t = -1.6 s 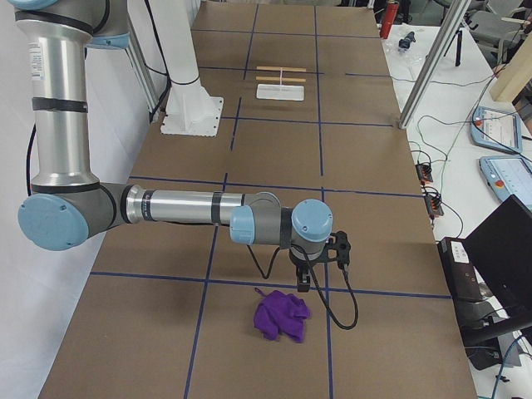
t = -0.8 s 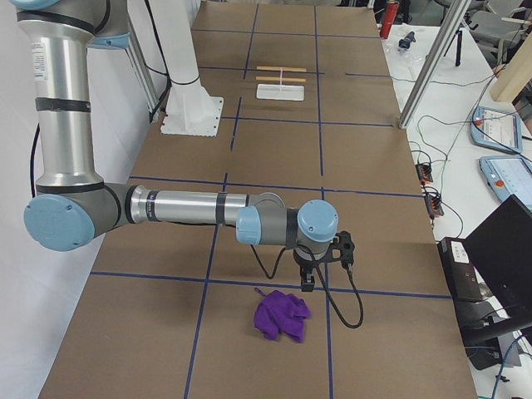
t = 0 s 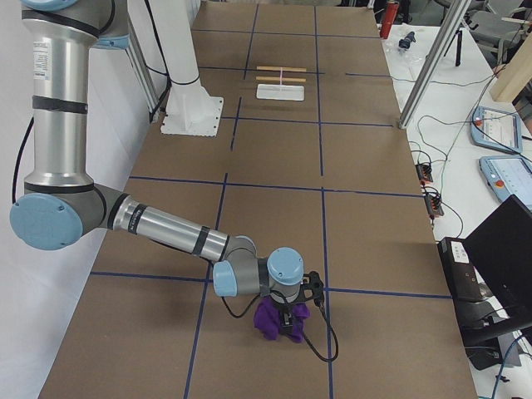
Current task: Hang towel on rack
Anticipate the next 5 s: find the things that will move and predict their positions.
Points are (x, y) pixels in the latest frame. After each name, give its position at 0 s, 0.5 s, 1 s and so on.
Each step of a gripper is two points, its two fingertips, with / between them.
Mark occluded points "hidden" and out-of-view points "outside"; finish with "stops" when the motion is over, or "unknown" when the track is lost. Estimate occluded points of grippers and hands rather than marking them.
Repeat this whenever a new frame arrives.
purple towel: (281, 315) (283, 314) (286, 313) (288, 313) (329, 269) (338, 217) (344, 163) (346, 115) (327, 97) (312, 82) (308, 80)
robot's left gripper: outside outside outside outside outside outside (331, 9)/(327, 14) (335, 27)/(337, 26) (330, 46)/(333, 41) (319, 59)/(321, 53) (317, 65)/(319, 59)
robot's right gripper: (280, 296)/(285, 325) (272, 295)/(278, 322) (270, 301)/(275, 324) (281, 304)/(282, 308) (319, 265)/(321, 268) (359, 204)/(361, 206) (356, 148)/(358, 149) (339, 113)/(341, 114) (317, 89)/(318, 90) (303, 82)/(304, 83) (298, 79)/(299, 79)

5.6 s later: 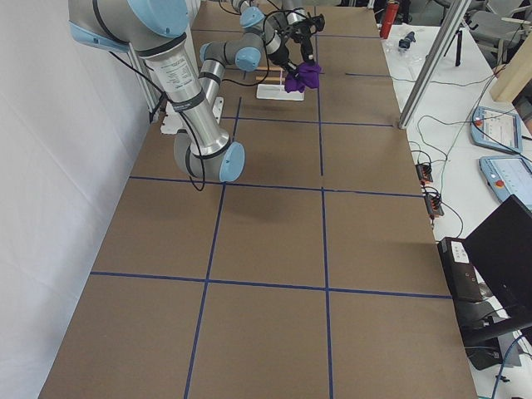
purple towel: (303, 77) (302, 78) (302, 79) (302, 86) (302, 92) (301, 91) (304, 84) (300, 80) (292, 78) (284, 76) (282, 73)
robot's left gripper: (311, 71)/(313, 66) (308, 73)/(309, 70) (306, 73)/(306, 73) (306, 73)/(306, 73) (306, 73)/(306, 73) (307, 70)/(307, 70) (310, 63)/(310, 62) (303, 58)/(303, 58) (292, 57)/(292, 58) (287, 53)/(288, 53) (287, 48)/(287, 48)
robot's right gripper: (296, 78)/(298, 79) (296, 79)/(297, 80) (296, 79)/(297, 80) (295, 80)/(297, 80) (289, 76)/(299, 82) (280, 79)/(294, 84) (277, 95)/(292, 101) (286, 131)/(302, 141) (284, 173)/(295, 191) (288, 183)/(295, 206) (289, 188)/(296, 210)

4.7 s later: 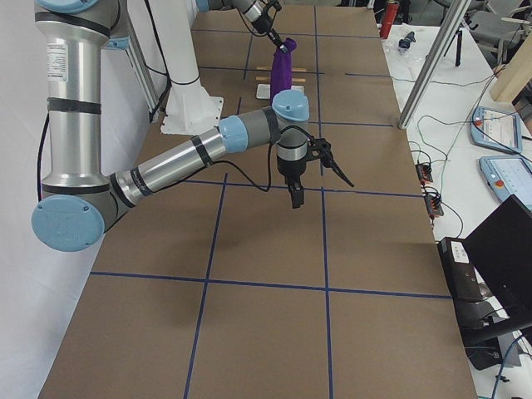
robot's left gripper: (287, 51)/(287, 52) (287, 47)/(288, 47) (288, 45)/(289, 46) (288, 49)/(290, 54) (292, 36)/(294, 47) (308, 11)/(305, 23) outside/(312, 5) outside outside stops
robot's right gripper: (289, 184)/(296, 207) (289, 189)/(296, 211) (289, 189)/(296, 211) (289, 189)/(296, 211) (288, 194)/(294, 218) (288, 202)/(294, 227) (289, 219)/(294, 247) (287, 240)/(289, 269) (284, 248)/(284, 279) (284, 254)/(284, 285) (286, 261)/(286, 292)

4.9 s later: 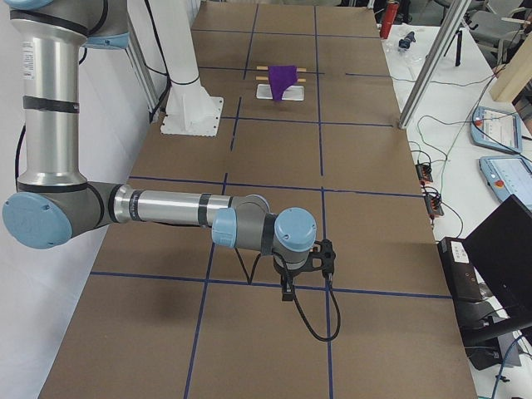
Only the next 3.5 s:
robot's right gripper: (286, 261)/(286, 292) (285, 262)/(285, 293) (285, 262)/(286, 293) (286, 261)/(287, 292) (292, 260)/(296, 291) stops

